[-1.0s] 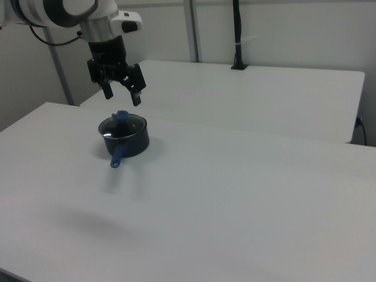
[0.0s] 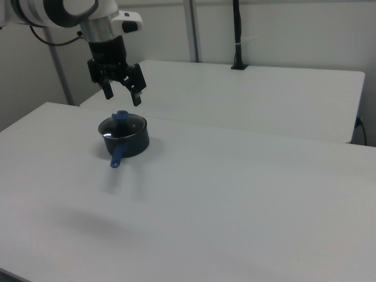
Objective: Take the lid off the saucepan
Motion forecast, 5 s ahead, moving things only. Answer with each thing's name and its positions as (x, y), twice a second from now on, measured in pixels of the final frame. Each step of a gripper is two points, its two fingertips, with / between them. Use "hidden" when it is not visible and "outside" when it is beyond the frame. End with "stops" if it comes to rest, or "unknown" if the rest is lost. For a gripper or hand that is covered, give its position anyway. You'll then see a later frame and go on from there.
glass lid with blue knob: (122, 125) (122, 125) (122, 125) (122, 125) (122, 125) (122, 125) (122, 125) (123, 125) (123, 123) (126, 120) (136, 121)
gripper: (138, 104)/(112, 98) (138, 105)/(112, 100) (149, 105)/(122, 100) (140, 106)/(123, 95) (128, 112)/(115, 101) (128, 113)/(117, 99) (126, 116)/(115, 104) (127, 121)/(116, 112) (126, 120)/(118, 114) (126, 109)/(118, 103) (142, 111)/(131, 107)

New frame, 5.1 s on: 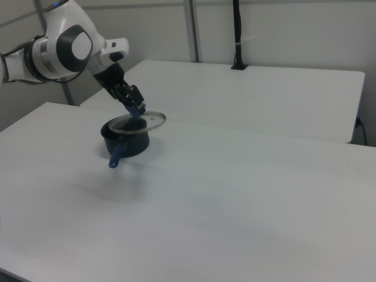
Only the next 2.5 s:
glass lid with blue knob: (137, 121) (143, 170) (147, 206) (149, 214) (149, 216) (149, 218)
gripper: (144, 113)/(132, 109) (153, 160)/(138, 157) (156, 200)/(141, 197) (158, 204)/(139, 200) (151, 160)/(129, 152) (125, 113)/(106, 102)

